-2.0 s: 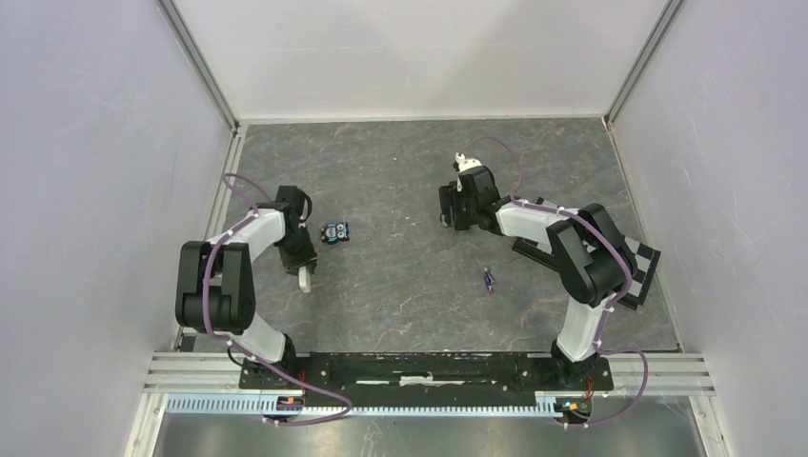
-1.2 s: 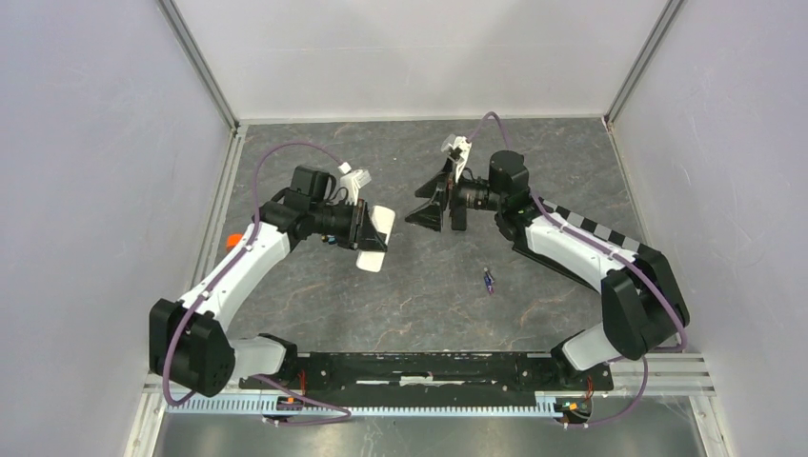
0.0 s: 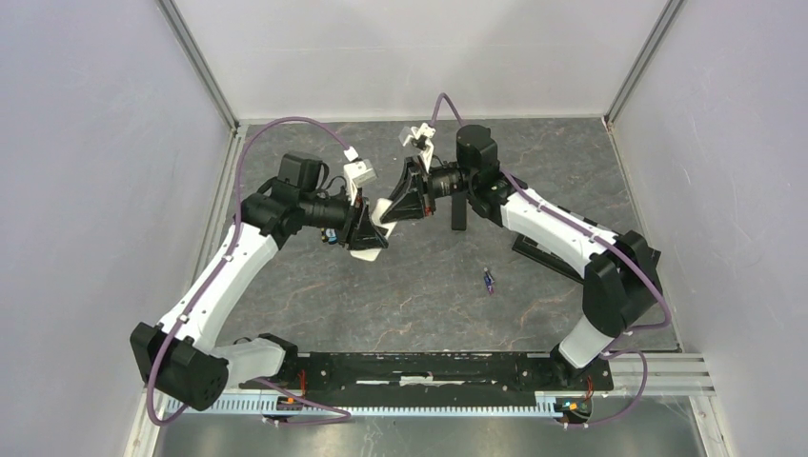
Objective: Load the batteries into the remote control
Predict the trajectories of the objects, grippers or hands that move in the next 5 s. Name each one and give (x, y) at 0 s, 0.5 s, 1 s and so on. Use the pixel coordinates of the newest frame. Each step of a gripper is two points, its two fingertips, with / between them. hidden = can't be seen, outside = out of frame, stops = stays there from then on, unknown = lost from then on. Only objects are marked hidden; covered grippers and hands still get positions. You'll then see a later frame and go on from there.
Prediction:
white remote control: (375, 230) (385, 172) (390, 166) (392, 171) (395, 179) (395, 183) (394, 187) (385, 201) (381, 220) (386, 229) (388, 221)
white battery cover: (385, 208) (405, 157) (412, 152) (415, 156) (425, 162) (441, 155) (427, 208) (400, 264) (390, 273) stops
robot's left gripper: (383, 234)/(388, 243) (373, 189)/(393, 204) (389, 164)/(393, 166) (393, 168)/(393, 168) (397, 176)/(397, 176) (397, 180)/(397, 180) (395, 181)/(395, 182) (386, 202)/(389, 202) (377, 215)/(380, 215) (389, 231)/(390, 233) (392, 219)/(392, 222)
robot's right gripper: (381, 216)/(380, 213) (397, 165)/(397, 162) (403, 153)/(403, 152) (406, 158)/(407, 157) (414, 167)/(414, 167) (425, 164)/(427, 163) (442, 163)/(443, 163) (445, 208)/(452, 208) (454, 220)/(477, 209) (413, 230)/(417, 207) (408, 214)/(408, 213)

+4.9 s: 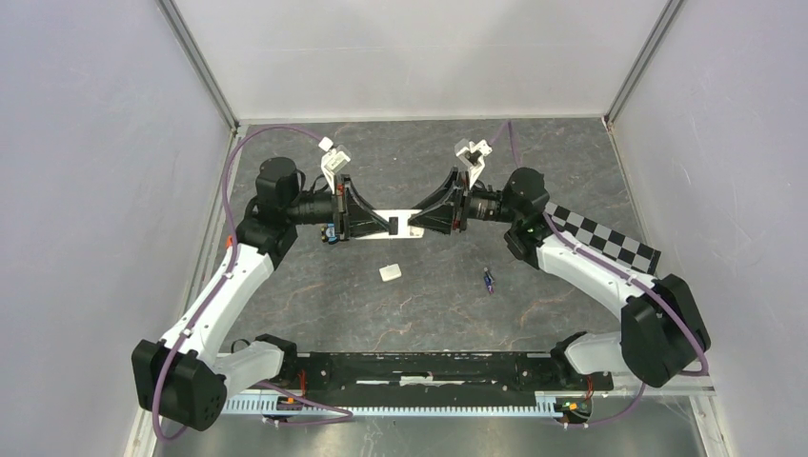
white remote control: (388, 225) (389, 211) (388, 206) (381, 209) (379, 212) (380, 208) (382, 203) (384, 197) (387, 188) stops
small dark battery: (489, 275) (489, 275) (489, 275) (489, 275) (489, 275) (477, 251) (462, 221) (446, 190) (417, 168) (409, 170) (407, 172)
robot's left gripper: (391, 223)/(392, 226) (393, 203)/(394, 208) (392, 200)/(393, 202) (384, 204)/(386, 205) (381, 207)/(384, 208) (380, 209)/(383, 210) (381, 208)/(384, 209) (386, 194)/(388, 194) (388, 183)/(389, 182) (389, 178)/(390, 176) (390, 176)/(390, 175)
robot's right gripper: (409, 219)/(410, 211) (408, 205)/(408, 204) (407, 201)/(409, 194) (443, 204)/(455, 200) (483, 262)/(494, 260) (486, 270)/(492, 269) (489, 265)/(489, 265) (453, 185)/(453, 185) (419, 151)/(419, 151) (409, 160)/(409, 160) (412, 158)/(412, 158)

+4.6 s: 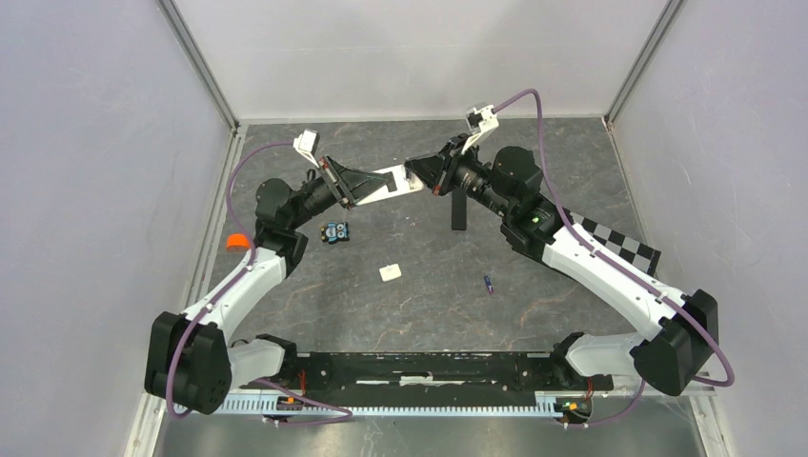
white remote control: (389, 184) (388, 182) (387, 180) (385, 179) (384, 177) (385, 173) (385, 171) stops
robot's left gripper: (390, 177)/(390, 176) (390, 176)/(390, 175) (389, 172)/(389, 170) (389, 173)/(388, 172) (386, 167)/(386, 167) (386, 162)/(385, 162) (386, 163)/(386, 163) (385, 163)/(385, 164) (385, 163)/(385, 163) stops
robot's right gripper: (409, 159)/(409, 159) (410, 159)/(410, 159) (404, 164)/(408, 162) (396, 164)/(413, 155) (408, 144)/(434, 142) (406, 147)/(421, 162) (394, 143)/(405, 162) (392, 146)/(397, 158) (393, 148)/(396, 157) (398, 143)/(407, 154) (406, 149)/(413, 152)

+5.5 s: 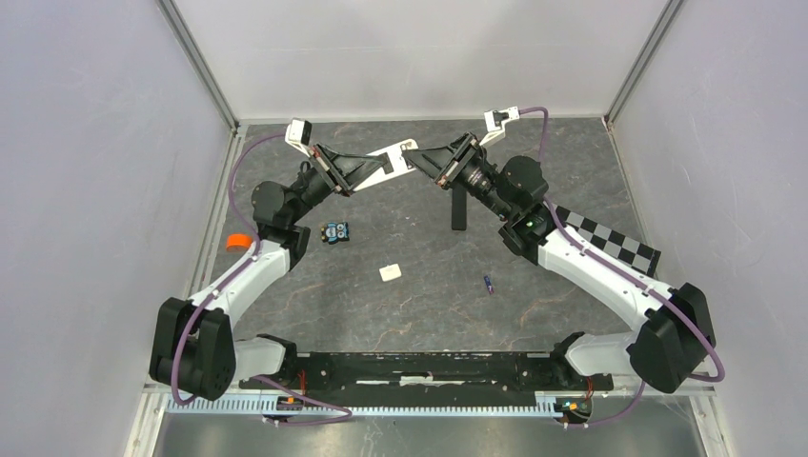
white remote control: (385, 165) (384, 177) (382, 191) (381, 199) (381, 200) (378, 198) (365, 190) (359, 188) stops
small dark battery: (405, 155) (404, 170) (402, 187) (401, 197) (401, 197) (398, 196) (384, 186) (378, 183) stops
blue and purple battery: (489, 284) (489, 284) (489, 284) (489, 284) (489, 283) (491, 282) hidden hidden (486, 265) stops
robot's left gripper: (386, 158)/(385, 157) (385, 159)/(384, 158) (383, 181)/(384, 181) (383, 194)/(385, 194) (383, 194)/(385, 194) (382, 195)/(384, 195) (363, 182)/(365, 182) (359, 181)/(361, 180) (356, 181)/(358, 180) stops
robot's right gripper: (406, 151)/(407, 152) (403, 151)/(413, 154) (449, 178)/(472, 175) (487, 282)/(503, 278) (487, 285)/(498, 281) (484, 279)/(484, 279) (470, 281)/(470, 281) (463, 274)/(473, 259) (481, 245)/(493, 247) (481, 248)/(481, 248) (478, 256)/(478, 256)

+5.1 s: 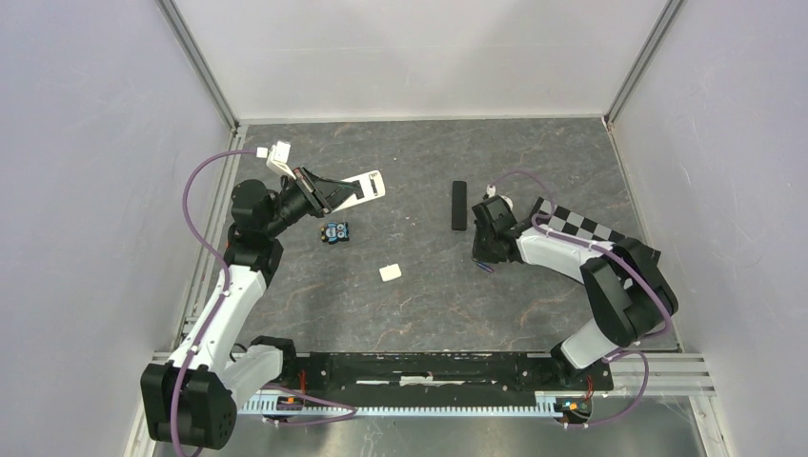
white remote control: (355, 191) (355, 192) (356, 193) (356, 193) (356, 193) (355, 193) (367, 206) (388, 229) (400, 237) stops
small dark battery: (374, 186) (374, 187) (374, 189) (374, 189) (374, 189) (373, 189) (385, 203) (407, 229) (419, 239) stops
blue and purple battery: (485, 266) (487, 270) (489, 273) (488, 273) (486, 271) (488, 271) (484, 265) (472, 253) (443, 242) (430, 241) (426, 242)
robot's left gripper: (354, 185)/(357, 185) (355, 187)/(357, 186) (355, 187)/(357, 186) (355, 188)/(357, 187) (355, 188)/(357, 187) (355, 188)/(357, 187) (354, 188)/(356, 187) (387, 221)/(389, 220) (406, 234)/(408, 232) stops
robot's right gripper: (477, 258)/(477, 258) (478, 264)/(478, 264) (487, 270)/(487, 270) (486, 268)/(498, 271) (483, 271)/(492, 277) (487, 268)/(496, 274) (495, 271)/(495, 271) (481, 255)/(481, 255) (439, 241)/(439, 241) (429, 247)/(429, 247) (426, 248)/(428, 248)

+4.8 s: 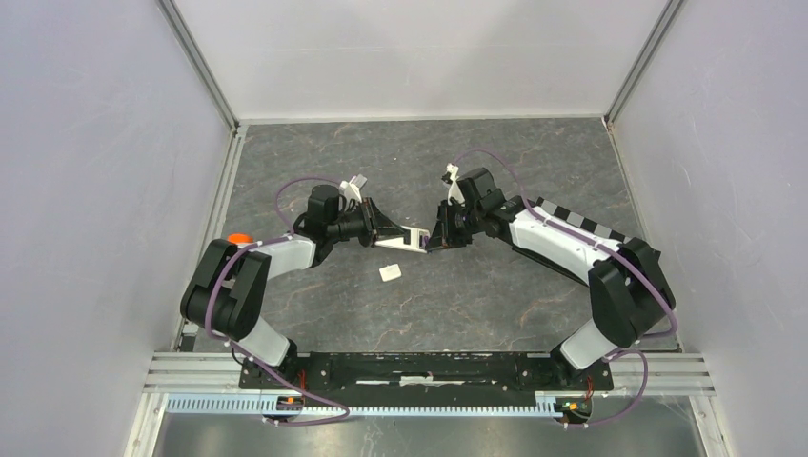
white remote control: (403, 239) (403, 239) (404, 240) (405, 241) (404, 250) (403, 250) (403, 250) (402, 253) stops
small dark battery: (420, 240) (420, 240) (423, 244) (425, 247) (423, 257) (422, 259) (421, 259) (420, 261) stops
blue and purple battery: (427, 241) (426, 242) (429, 246) (432, 250) (428, 261) (427, 263) (426, 263) (425, 265) stops
robot's left gripper: (406, 235)/(408, 233) (406, 235)/(408, 233) (406, 236)/(408, 234) (411, 237)/(412, 235) (409, 246)/(410, 244) (409, 247)/(410, 244) (409, 247)/(410, 244) (409, 248)/(410, 246) stops
robot's right gripper: (428, 248)/(428, 248) (424, 249)/(428, 249) (415, 239)/(439, 242) (428, 231)/(449, 215) (430, 260)/(438, 235) (423, 258)/(431, 239) (420, 255)/(429, 237) (421, 270)/(427, 247) (421, 274)/(427, 253) (417, 273)/(422, 256) (418, 271)/(421, 260)

